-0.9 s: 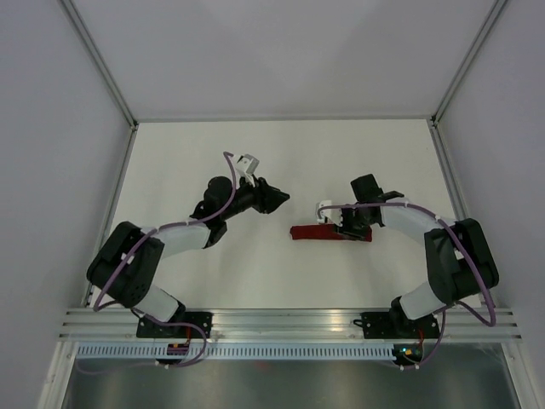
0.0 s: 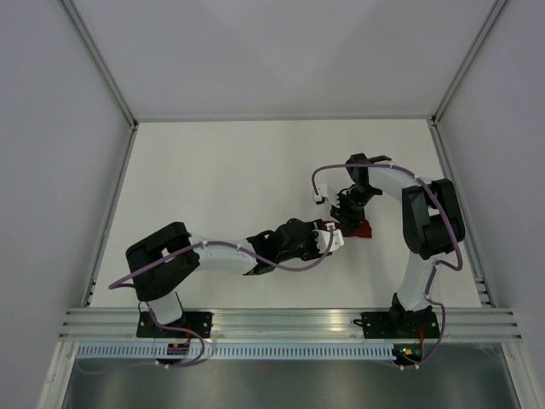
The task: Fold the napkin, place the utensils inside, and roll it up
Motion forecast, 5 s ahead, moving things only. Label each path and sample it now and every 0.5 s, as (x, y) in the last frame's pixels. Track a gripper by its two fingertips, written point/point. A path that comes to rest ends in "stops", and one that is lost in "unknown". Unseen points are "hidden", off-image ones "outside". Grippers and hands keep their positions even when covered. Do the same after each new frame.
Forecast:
rolled dark red napkin: (331, 230) (331, 229) (331, 227) (331, 225) (332, 224) (334, 224) (335, 223) (336, 222) stops
robot's left gripper: (320, 229)/(325, 243) (329, 227)/(331, 242) (331, 220)/(332, 234) (331, 222)/(332, 230) (331, 222)/(333, 228) (333, 222)/(336, 228) (334, 224)/(339, 228) (335, 224)/(342, 228) (335, 223)/(345, 229) stops
robot's right gripper: (344, 233)/(344, 227) (344, 233)/(343, 227) (344, 232)/(343, 228) (342, 223)/(346, 210) (376, 184)/(387, 177) (375, 219)/(379, 216) (366, 225)/(370, 224) (359, 216)/(362, 216) (356, 211)/(358, 210) (352, 206)/(354, 206) (349, 204)/(352, 203)

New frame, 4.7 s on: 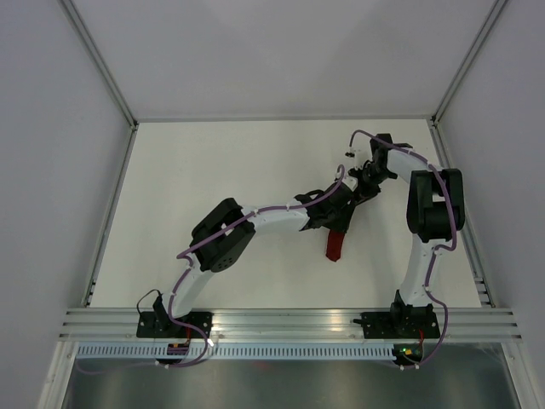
robot's left gripper: (335, 223)/(347, 228) (334, 221)/(347, 224) (331, 217)/(347, 220) (330, 215)/(346, 218) (329, 211)/(345, 214) (325, 207)/(341, 209) (320, 206)/(336, 208) (317, 208)/(333, 210) (316, 207)/(332, 210) (309, 182)/(326, 185) (254, 175)/(274, 178)
robot's right gripper: (351, 205)/(353, 204) (348, 203)/(350, 202) (347, 201)/(349, 201) (347, 201)/(349, 200) (350, 199)/(352, 198) (353, 197)/(355, 197) (354, 198)/(356, 197) (354, 199)/(357, 198) (355, 196)/(357, 195) (357, 177)/(365, 175) (398, 170)/(410, 167)

